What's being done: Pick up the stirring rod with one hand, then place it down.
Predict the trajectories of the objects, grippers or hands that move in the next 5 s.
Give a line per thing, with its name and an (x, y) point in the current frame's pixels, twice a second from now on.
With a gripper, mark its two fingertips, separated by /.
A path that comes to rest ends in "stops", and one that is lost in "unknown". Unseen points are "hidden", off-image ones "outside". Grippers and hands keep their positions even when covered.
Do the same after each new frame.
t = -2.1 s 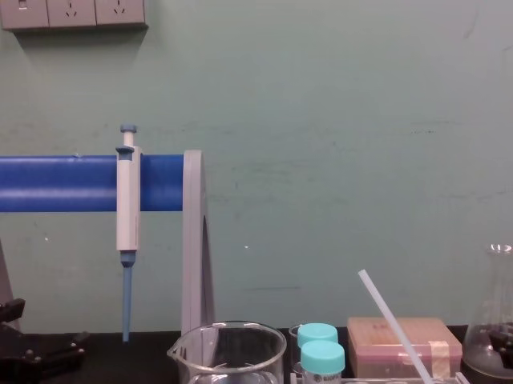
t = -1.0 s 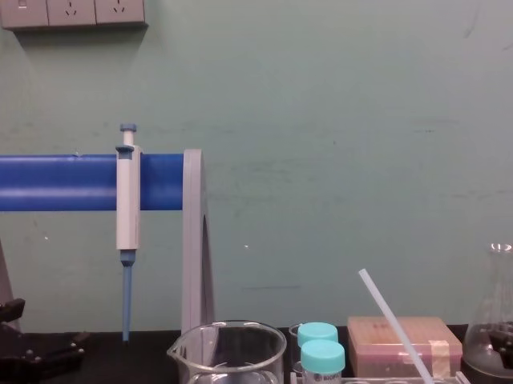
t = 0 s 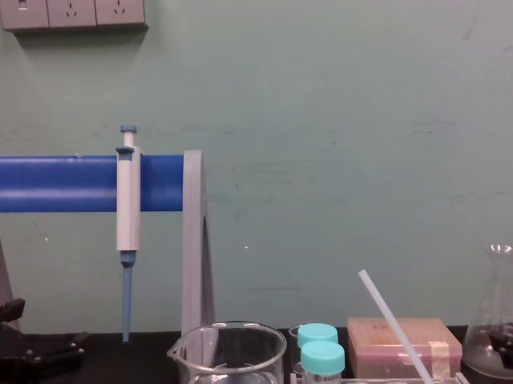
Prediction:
white translucent stirring rod: (426, 378) (426, 378) (426, 378) (426, 378) (426, 378) (426, 378) (426, 378) (426, 378) (425, 375) (431, 336) (439, 288)
right black gripper: (506, 354)/(492, 338) (466, 340)/(469, 321) (427, 327)/(446, 304) (394, 318)/(426, 293) (388, 322)/(415, 300) (383, 326)/(403, 308) (380, 328)/(394, 315) (388, 325)/(394, 317) (390, 322)/(394, 316) (402, 282)/(407, 276) (418, 233)/(423, 227)

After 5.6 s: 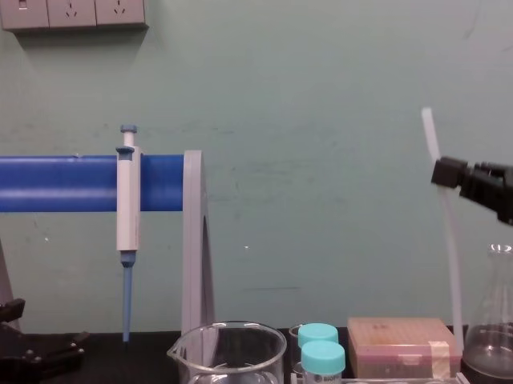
white translucent stirring rod: (449, 230) (451, 219) (451, 214) (450, 216) stops
right black gripper: (438, 174)/(443, 168) (442, 163)/(447, 157) (443, 158)/(449, 152) (441, 160)/(447, 155) stops

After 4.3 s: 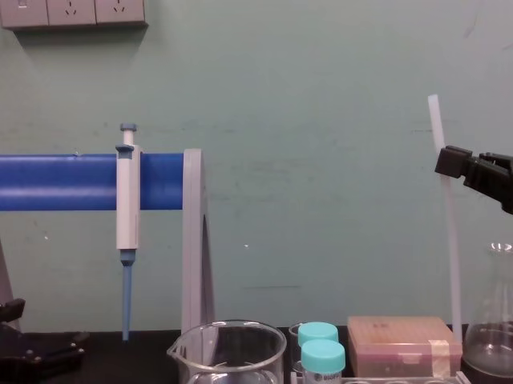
white translucent stirring rod: (450, 218) (450, 218) (452, 218) (455, 230) (453, 266) (446, 296) (440, 322) (436, 357) (432, 366) (428, 374) (426, 377)
right black gripper: (441, 162)/(446, 157) (441, 162)/(447, 157) (443, 162)/(448, 157) (448, 173)/(454, 167) (445, 207)/(450, 202) (437, 235)/(443, 229) (429, 262)/(435, 256) (425, 297)/(431, 291) (419, 302)/(431, 292) (414, 307)/(431, 294) (440, 319)/(454, 305)

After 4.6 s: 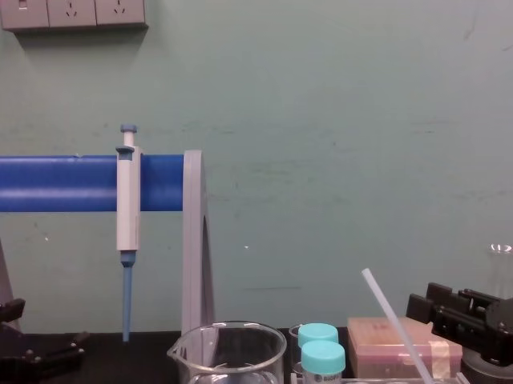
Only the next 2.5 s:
right black gripper: (412, 308)/(431, 294) (450, 323)/(463, 309) (488, 338)/(494, 323) (511, 347)/(511, 332) (511, 348)/(507, 333) (511, 349)/(503, 334)

